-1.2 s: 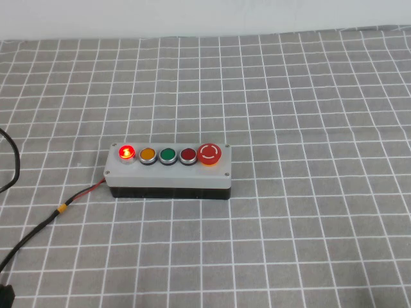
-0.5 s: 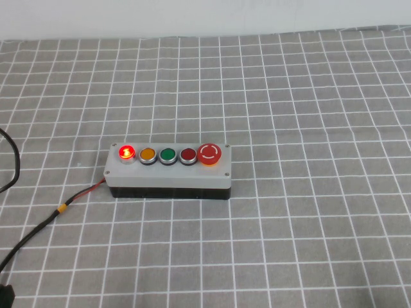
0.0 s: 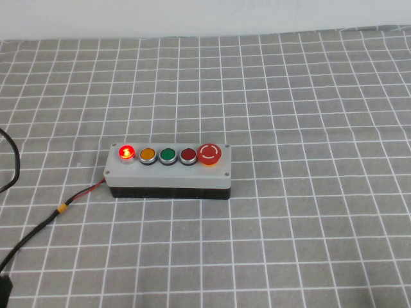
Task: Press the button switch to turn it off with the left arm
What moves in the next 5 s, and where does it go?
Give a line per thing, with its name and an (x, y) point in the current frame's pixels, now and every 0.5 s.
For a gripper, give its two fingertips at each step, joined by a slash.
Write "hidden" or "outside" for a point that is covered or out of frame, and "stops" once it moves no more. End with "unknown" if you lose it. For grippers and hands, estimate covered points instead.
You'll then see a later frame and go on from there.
left gripper: (1, 276)/(7, 276) outside outside outside (32, 78)/(28, 82) (67, 97)/(64, 101) (105, 119)/(102, 123) (112, 127)/(109, 131) (118, 136)/(115, 139) (122, 141)/(119, 144) outside

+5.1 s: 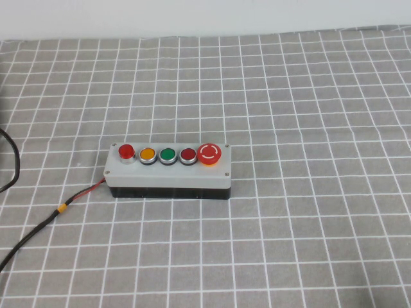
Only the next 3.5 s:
left gripper: outside outside outside outside (1, 228)/(9, 229) outside outside (20, 287)/(28, 289)

